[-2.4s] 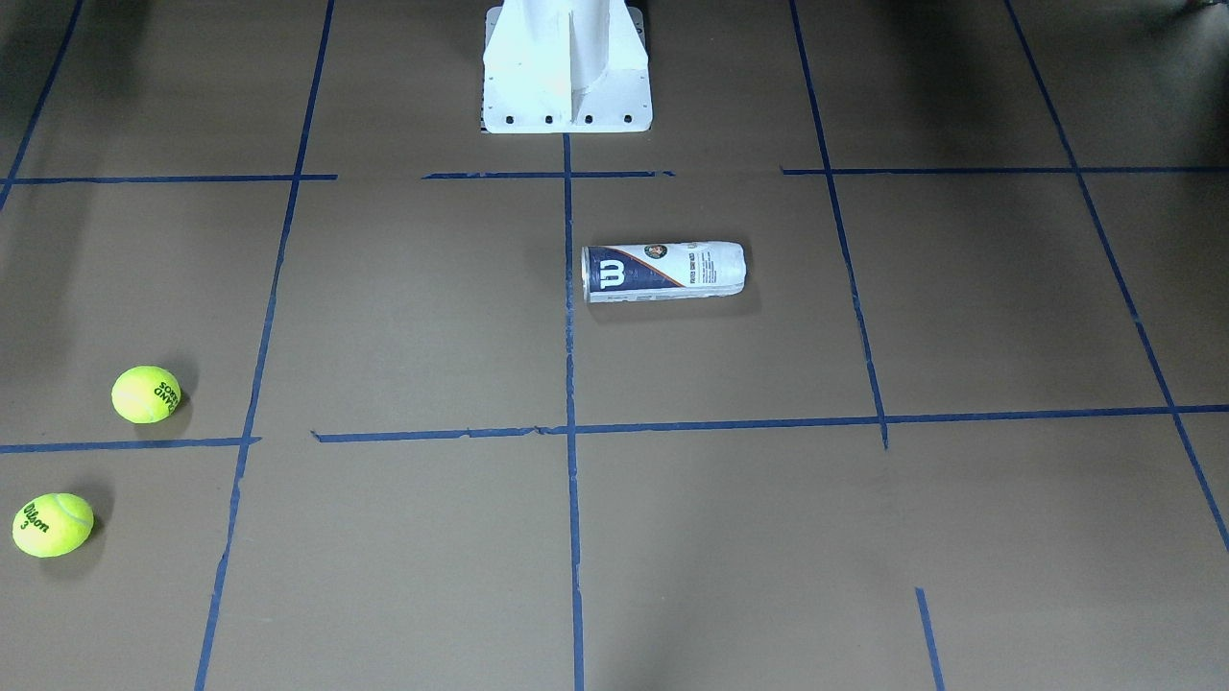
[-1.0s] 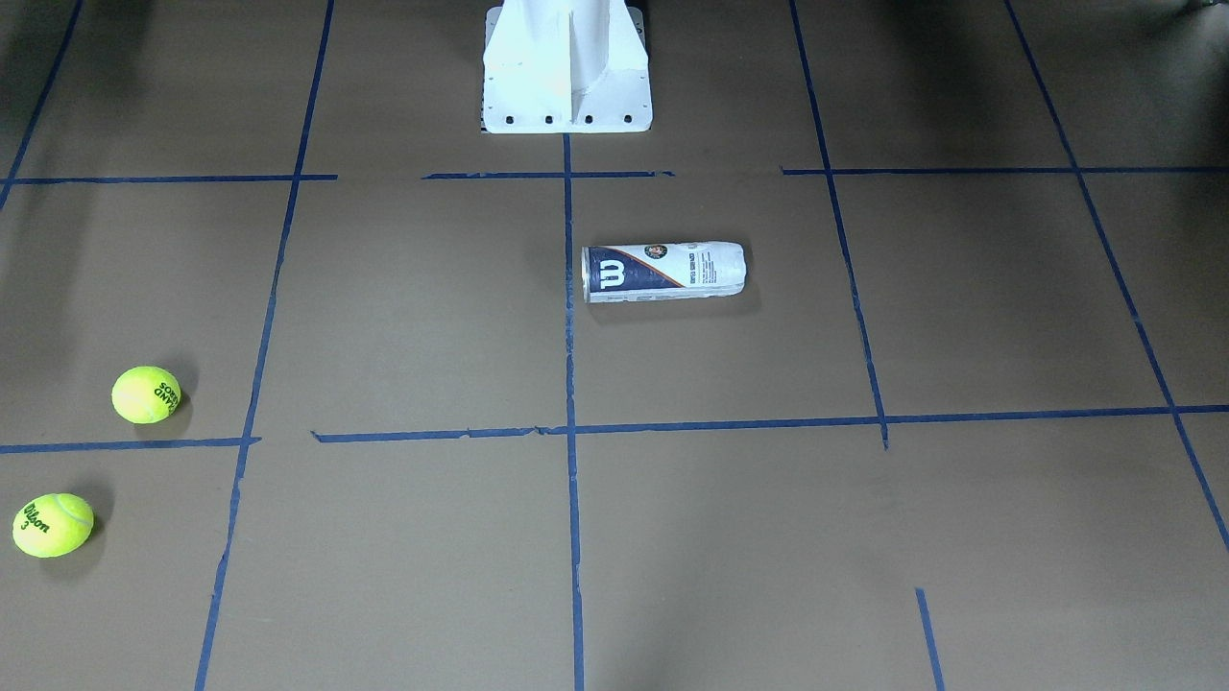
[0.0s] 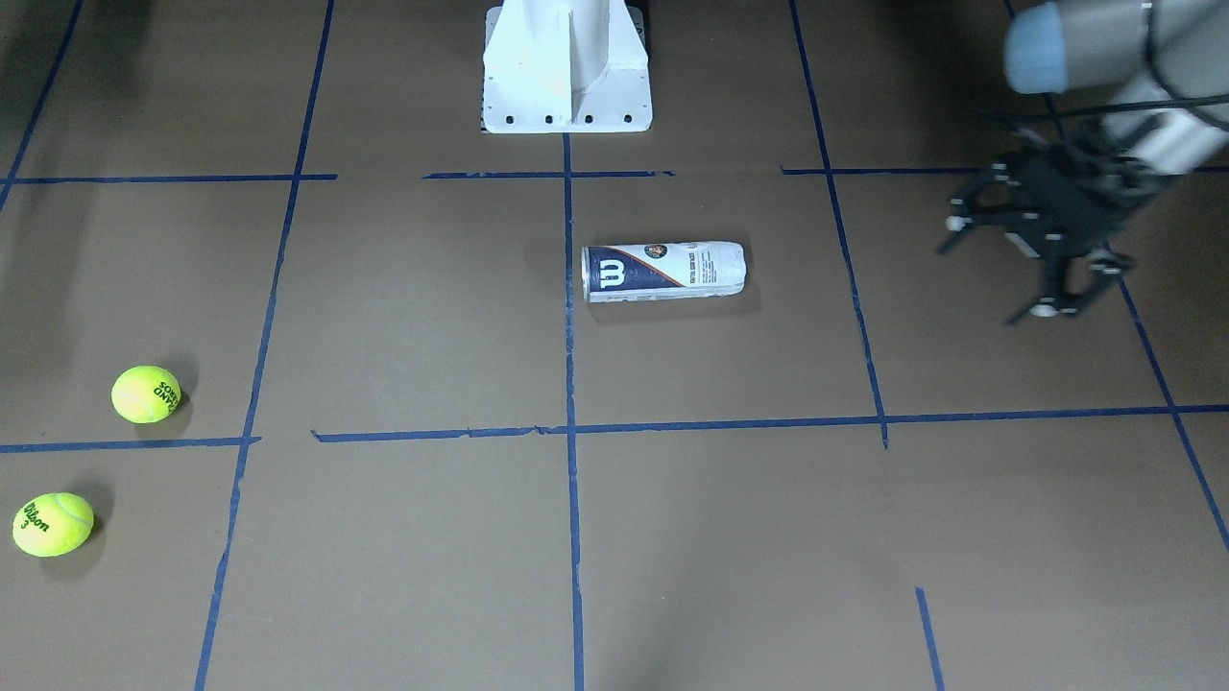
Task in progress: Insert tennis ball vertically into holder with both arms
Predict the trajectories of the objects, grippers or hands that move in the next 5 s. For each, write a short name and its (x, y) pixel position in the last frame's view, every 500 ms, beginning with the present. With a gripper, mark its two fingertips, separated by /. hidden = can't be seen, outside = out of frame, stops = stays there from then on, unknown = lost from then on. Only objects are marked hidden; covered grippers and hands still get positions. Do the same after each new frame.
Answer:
clear Wilson tennis ball can: (664, 271) (664, 271) (664, 271) (664, 271) (664, 271) (664, 271) (664, 271) (664, 271) (658, 268) (650, 265) (641, 261)
robot's left gripper: (955, 325)/(897, 260) (768, 311)/(732, 250) (683, 277)/(660, 222) (637, 276)/(624, 224) (617, 288)/(609, 237) (616, 286)/(608, 235) (616, 293)/(608, 243) (615, 307)/(607, 258) (617, 307)/(611, 264) (615, 302)/(611, 271) (590, 289)/(585, 257)

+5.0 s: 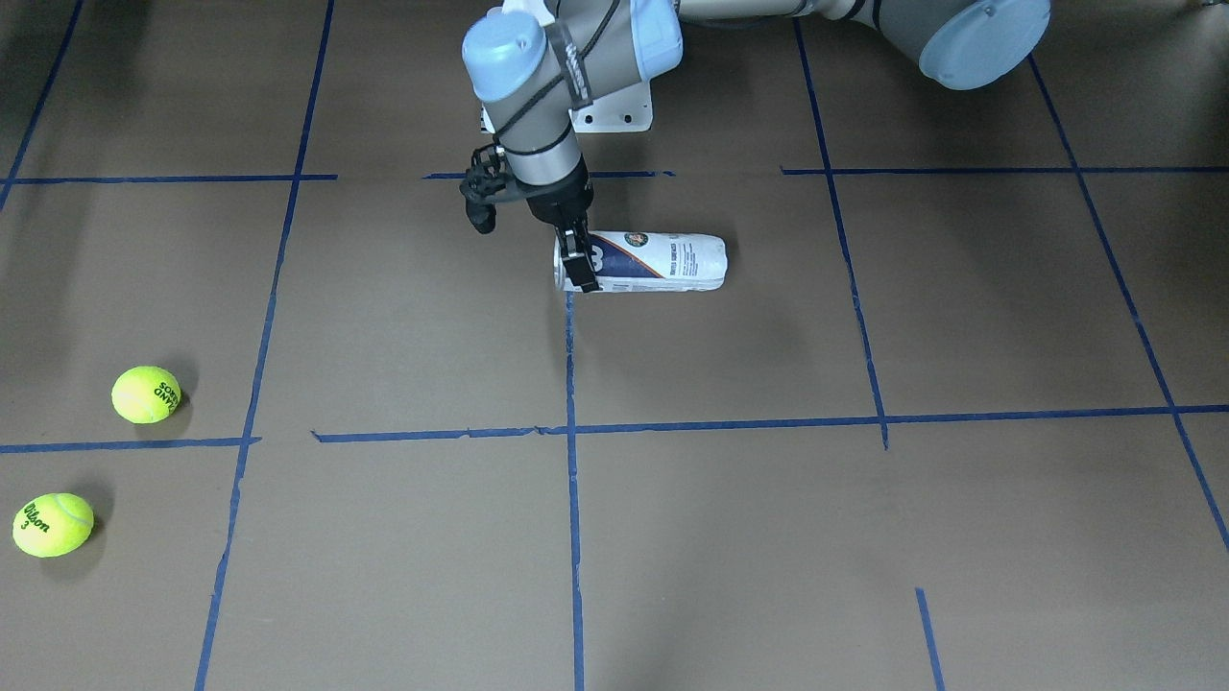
clear Wilson tennis ball can: (641, 261) (578, 237) (570, 250) (564, 264) (558, 278) (567, 290) (573, 296) stops
robot's left gripper: (591, 289)/(586, 258) (530, 261)/(521, 228) (470, 247)/(454, 210) (490, 231)/(469, 189) (543, 276)/(520, 234) (568, 304)/(545, 264) (565, 307)/(543, 267) (571, 311)/(544, 266) stops
robot's right gripper: outside outside outside outside outside outside outside outside outside outside (33, 313)/outside

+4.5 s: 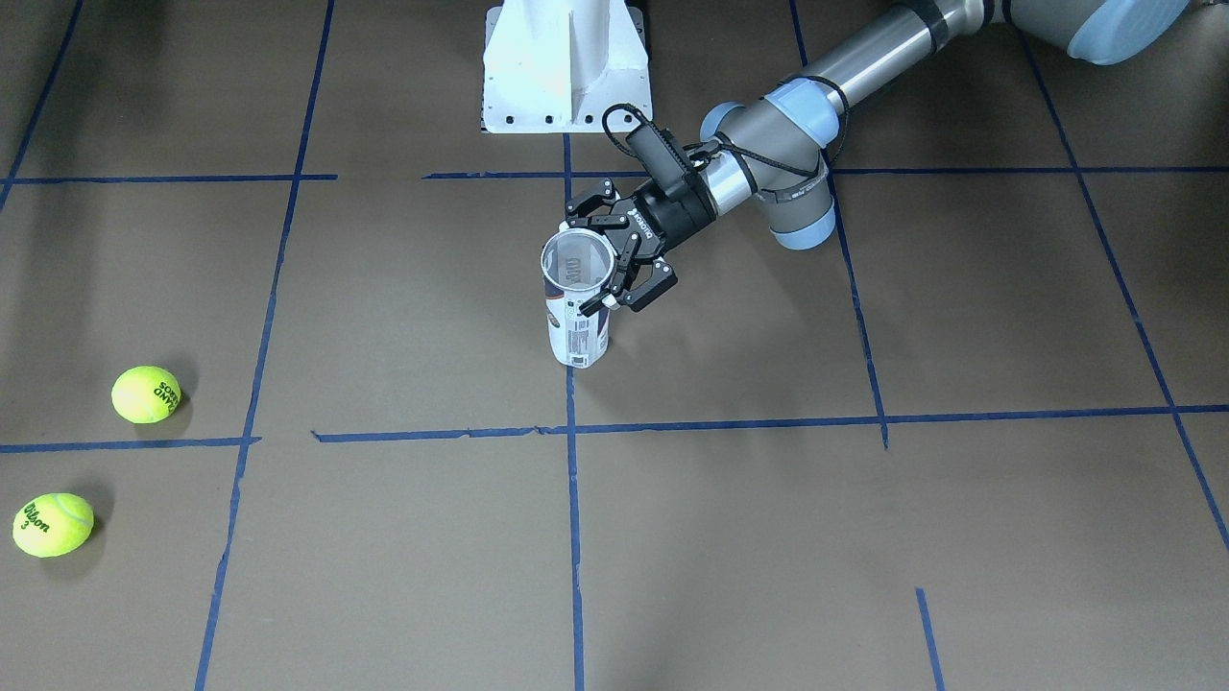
yellow tennis ball: (146, 393) (146, 393) (146, 393) (146, 393) (144, 393) (194, 379) (262, 352) (386, 266) (494, 219) (534, 211) (549, 214)
robot's right gripper: outside (25, 311)/outside (132, 356)/(50, 381) (164, 368)/(87, 393) (179, 382)/(113, 403) (202, 385)/(148, 402) (295, 350)/(242, 362) (419, 264)/(362, 270) (533, 214)/(475, 216) (592, 216)/(536, 215) (595, 218)/(539, 216)

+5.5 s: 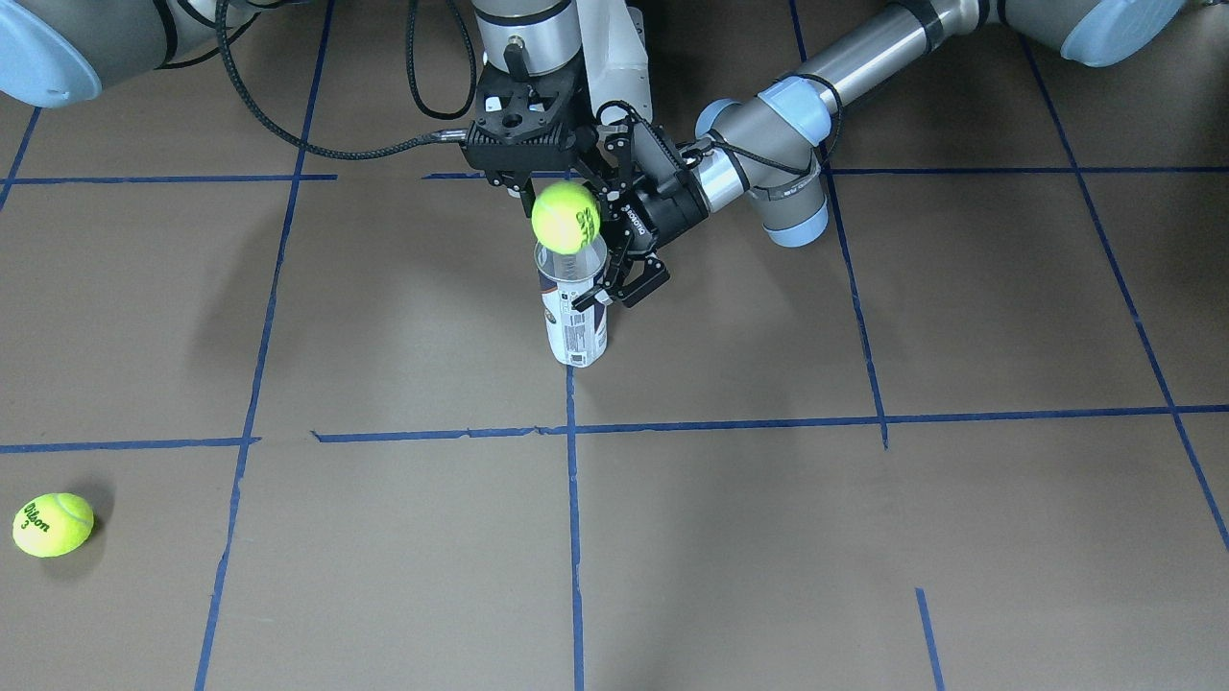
yellow tennis ball: (565, 217) (568, 259) (572, 300) (574, 332) stops
yellow Wilson tennis ball: (54, 524) (54, 524) (54, 524) (54, 524) (54, 524) (54, 524) (55, 524) (56, 524) (58, 524) (78, 518) (126, 502)
robot's right gripper: (602, 215)/(528, 214) (598, 214)/(516, 215) (506, 255)/(419, 264) (326, 324)/(229, 342) (184, 411)/(80, 439) (89, 504)/outside (66, 519)/outside (93, 502)/(3, 541) (101, 496)/(15, 533) (99, 510)/(37, 537) (164, 487)/(100, 508)

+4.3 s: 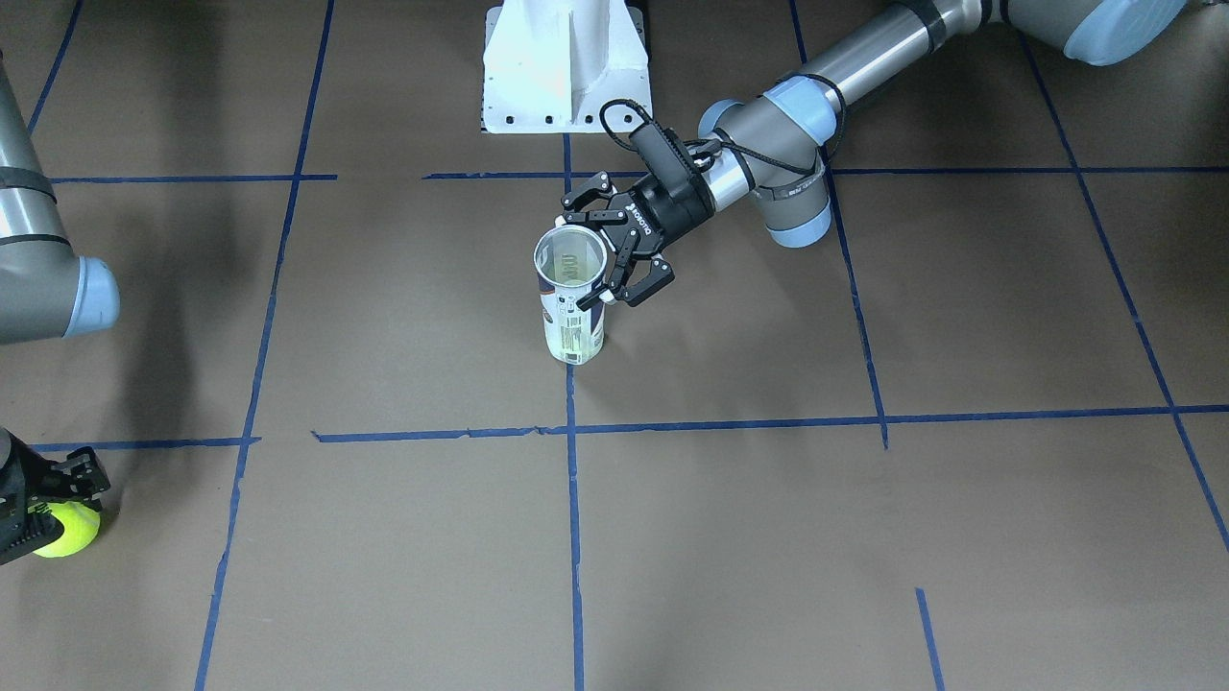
yellow Wilson tennis ball: (59, 524) (107, 509) (220, 426) (370, 310) (488, 234) (533, 214) (559, 211) (562, 226) (566, 244) (569, 268) (571, 292)
robot's right gripper: (94, 506)/(31, 533) (132, 503)/(69, 528) (242, 422)/(180, 438) (418, 301)/(358, 306) (528, 231)/(468, 231) (581, 209)/(523, 209) (593, 209)/(535, 209) (591, 218)/(531, 217) (597, 217)/(524, 216) (598, 215)/(514, 216) (536, 233)/(447, 241)

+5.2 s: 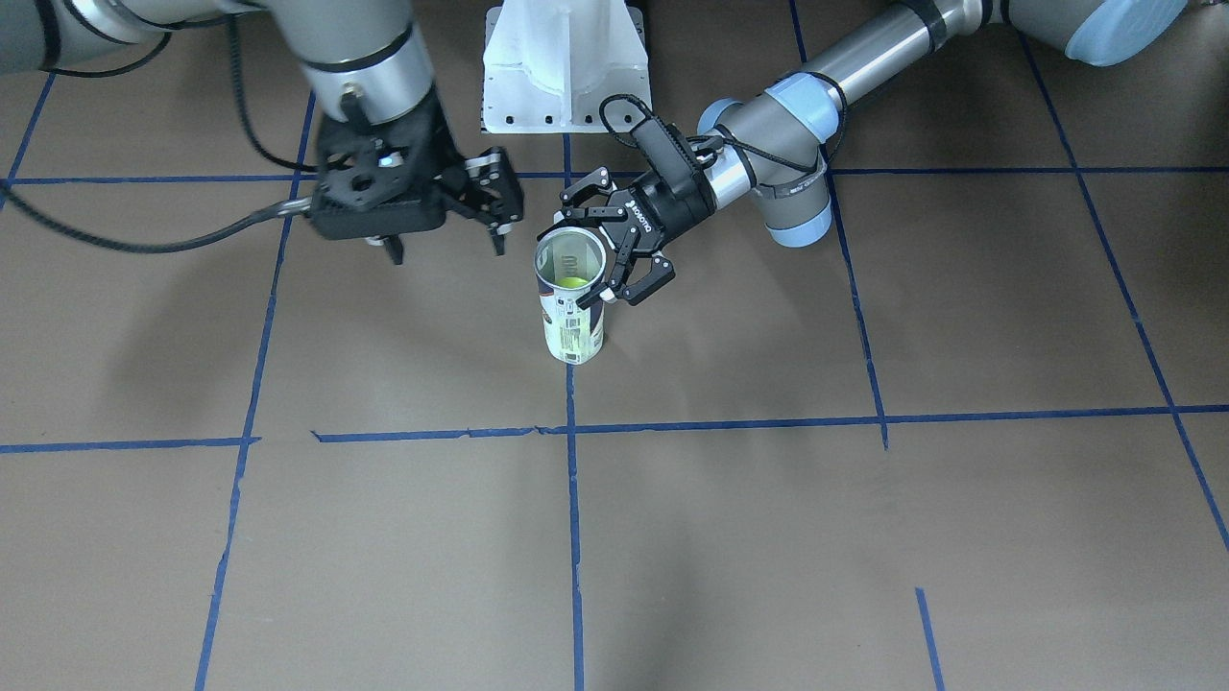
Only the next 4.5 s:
robot's left gripper: (574, 307)/(539, 251) (570, 289)/(532, 229) (612, 322)/(561, 259) (725, 406)/(657, 350) (869, 446)/(783, 399) (1018, 451)/(923, 411) (1134, 401)/(1039, 378) outside/(1165, 304) outside outside
robot's right gripper: (497, 248)/(405, 257) (401, 286)/(308, 299) (263, 325)/(164, 345) (53, 328)/outside outside outside outside outside stops

